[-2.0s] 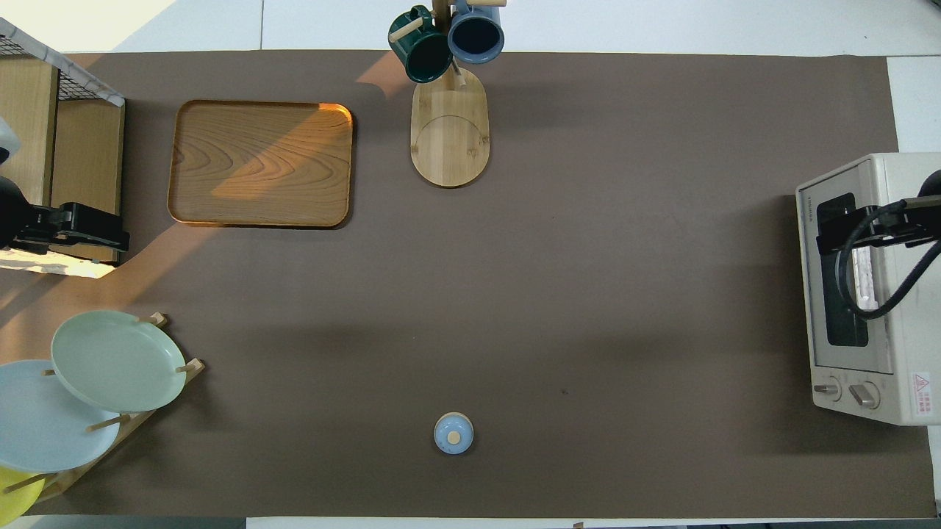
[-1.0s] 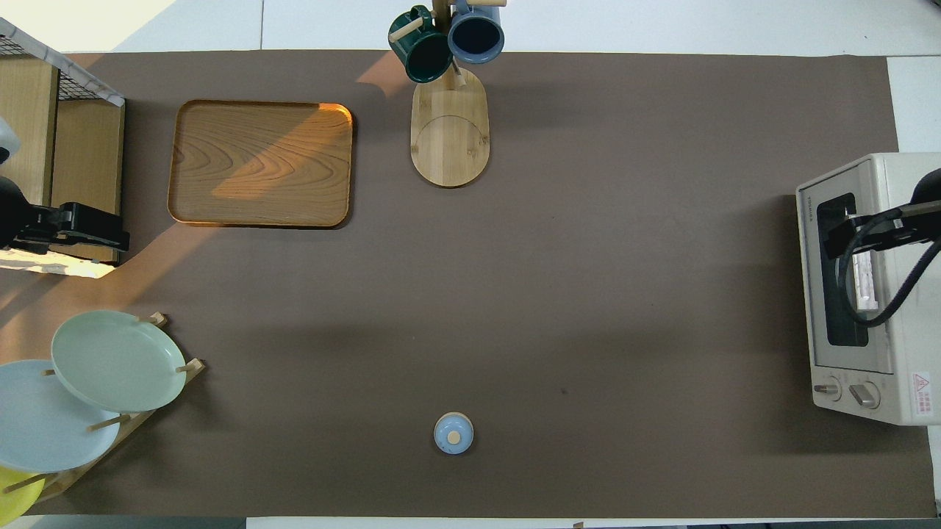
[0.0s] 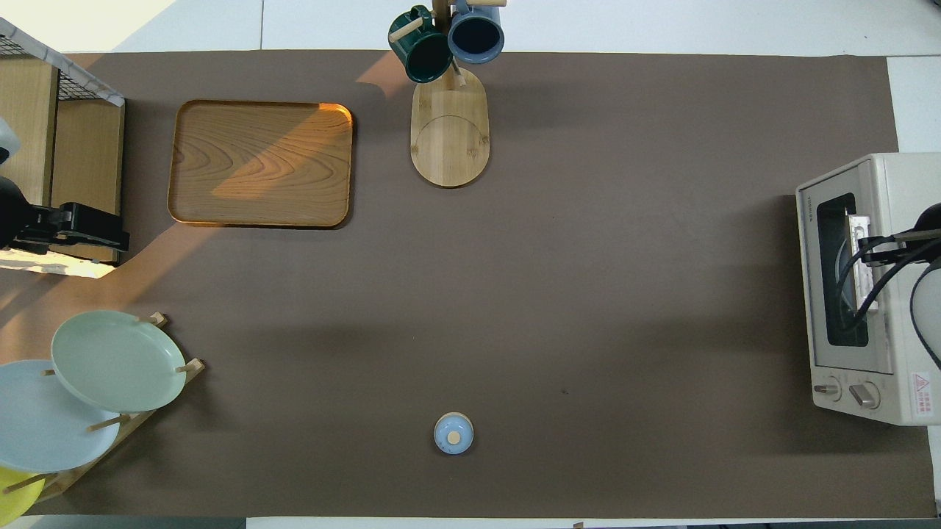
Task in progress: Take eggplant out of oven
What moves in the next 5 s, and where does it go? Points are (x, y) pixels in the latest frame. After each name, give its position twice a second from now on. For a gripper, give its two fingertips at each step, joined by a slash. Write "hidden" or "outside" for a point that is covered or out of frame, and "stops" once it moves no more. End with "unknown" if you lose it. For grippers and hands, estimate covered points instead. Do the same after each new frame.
toaster oven door: (844, 267) (844, 267) (841, 268) (818, 269) (771, 274) (765, 275) stops
light blue plate: (882, 267) (882, 267) (882, 267) (882, 267) hidden hidden (882, 267) hidden hidden (816, 263) (752, 249)
robot's right gripper: (873, 256)/(872, 256) (864, 269)/(863, 269) (872, 272)/(872, 272) (820, 270)/(820, 270) (720, 264)/(720, 264) (709, 266)/(709, 266) (695, 266)/(694, 266) (715, 251)/(693, 252) (795, 257)/(752, 263) (771, 272)/(763, 274) (704, 265)/(703, 265)

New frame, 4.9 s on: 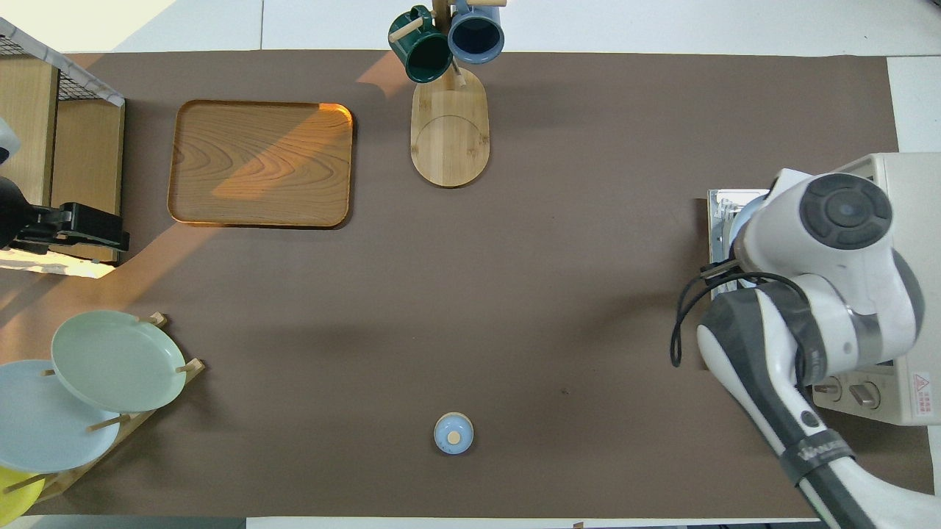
light blue plate: (784, 247) (618, 256) (499, 256) (480, 263) (472, 266) stops
purple eggplant: hidden (617, 253) (519, 256) (499, 262) (490, 264) stops
robot's left gripper: (119, 240)/(41, 244) (119, 240)/(41, 244) (119, 240)/(42, 244) (120, 240)/(42, 244) (119, 239)/(41, 243) (133, 230)/(56, 232) (201, 219)/(131, 216) (348, 215)/(285, 214) (464, 248)/(407, 248) (506, 264)/(454, 263) (511, 266)/(459, 264)
robot's right gripper: (735, 267)/(733, 268) (556, 271)/(554, 271) (445, 257)/(443, 257) (428, 269)/(426, 269) (423, 269)/(416, 269) (455, 255)/(442, 255) (594, 255)/(593, 255) (664, 282)/(663, 282) (683, 283)/(682, 284) (704, 283)/(703, 283) (720, 282)/(720, 282)

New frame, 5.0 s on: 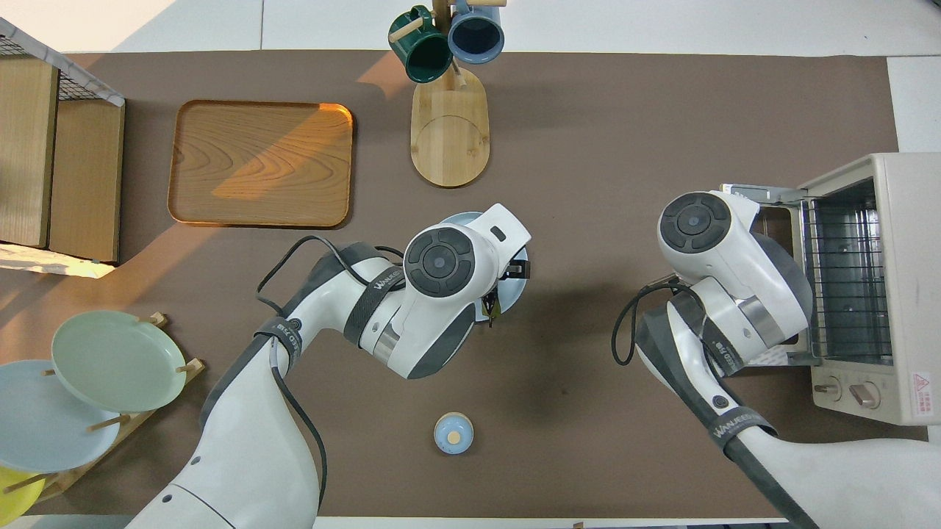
toaster oven door: (767, 275) (818, 269) (841, 268) stops
purple eggplant: (490, 264) (490, 264) (490, 264) (472, 260) (415, 230) (311, 191) (240, 164) (243, 159) (249, 160) stops
robot's left gripper: (511, 265)/(459, 264) (514, 270)/(463, 268) (502, 267)/(467, 267) (483, 263)/(466, 263) (434, 236)/(415, 237) (315, 179)/(297, 184) (232, 166)/(215, 171) (250, 162)/(234, 167) (255, 162)/(238, 165) (255, 150)/(206, 158) (195, 150)/(133, 161)
robot's right gripper: (718, 282)/(717, 282) (799, 275)/(798, 276) (858, 275)/(857, 275) (887, 255)/(853, 260) (881, 238)/(808, 250) (855, 235)/(781, 248) (866, 240)/(790, 252) (891, 241)/(814, 249) stops

